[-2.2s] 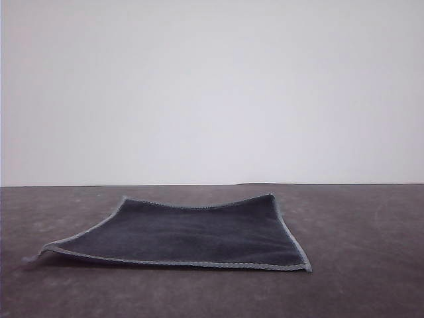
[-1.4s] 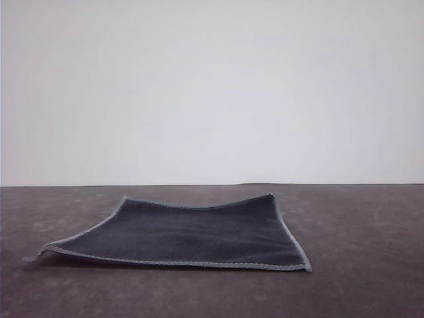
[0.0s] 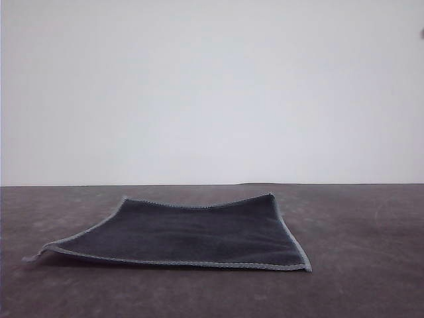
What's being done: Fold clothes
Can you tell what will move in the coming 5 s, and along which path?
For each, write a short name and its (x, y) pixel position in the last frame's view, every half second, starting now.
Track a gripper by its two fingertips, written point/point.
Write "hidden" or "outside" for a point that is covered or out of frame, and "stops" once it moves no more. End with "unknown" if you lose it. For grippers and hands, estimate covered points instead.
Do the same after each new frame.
grey and purple cloth: (195, 235) (195, 235) (195, 235) (195, 235) (195, 235) (195, 235) (195, 235) (195, 234) (195, 233) (186, 227) (180, 230)
robot's left gripper: (30, 85)/(31, 84) (78, 170)/(95, 156) (84, 173)/(101, 159) (88, 170)/(104, 157) (119, 187)/(135, 175) (121, 213)/(136, 202) (128, 212)/(142, 202) (140, 206)/(140, 206) (140, 194)/(140, 194) (116, 191)/(116, 191) (98, 187)/(98, 187)
robot's right gripper: (375, 69)/(376, 70) (314, 146)/(334, 159) (304, 153)/(327, 168) (302, 149)/(324, 164) (270, 174)/(290, 188) (254, 190)/(274, 204) (255, 200)/(269, 210) (258, 202)/(259, 202) (264, 206)/(265, 206) (272, 212)/(272, 212) (286, 219)/(286, 220)

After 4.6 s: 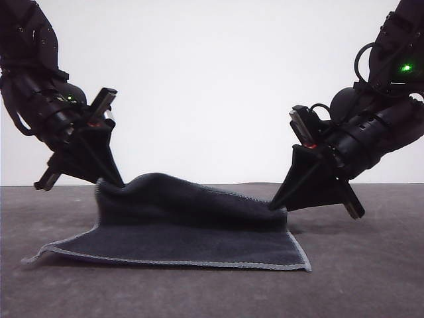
grey and purple cloth: (185, 227) (179, 231) (176, 229) (177, 235) (178, 241) stops
robot's left gripper: (121, 191)/(121, 191) (102, 189)/(102, 189) (94, 186)/(96, 183) (78, 197)/(99, 166) (80, 186)/(100, 156) (46, 127)/(65, 106) outside/(11, 57) outside/(4, 71) stops
robot's right gripper: (269, 209)/(269, 210) (284, 218)/(284, 219) (277, 207)/(280, 214) (274, 195)/(290, 225) (281, 151)/(303, 192) (359, 104)/(391, 122) (374, 146)/(411, 167) (317, 180)/(351, 213) (284, 208)/(314, 246) (259, 205)/(285, 241) (266, 221)/(267, 222)

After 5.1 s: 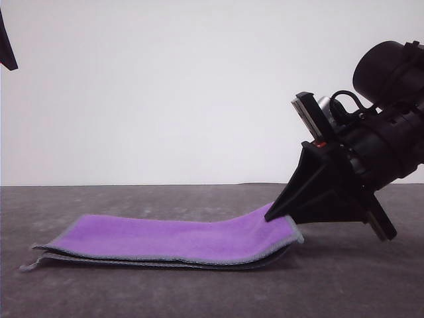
grey and purple cloth: (178, 240) (153, 231) (131, 223) (123, 226) (123, 237) stops
robot's left gripper: outside/(7, 71) outside/(13, 69) outside/(13, 69) outside/(13, 69) outside/(13, 69) outside/(14, 69) outside/(17, 67) (5, 76)/(5, 76) (1, 77)/(1, 77) (1, 77)/(1, 77) (19, 42)/(19, 42)
robot's right gripper: (264, 219)/(264, 220) (188, 165)/(188, 165) (103, 177)/(103, 178) (83, 191)/(83, 191) (68, 171)/(90, 203) (121, 121)/(144, 157) (342, 101)/(372, 108) (394, 91)/(394, 91) stops

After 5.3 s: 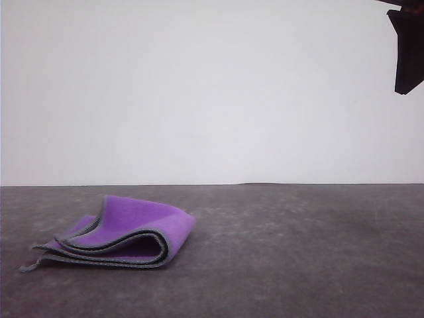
robot's right gripper: (395, 92)/(396, 92) (395, 92)/(396, 92) (395, 91)/(395, 91) (395, 91)/(395, 91) (387, 79)/(388, 79) outside outside outside stops

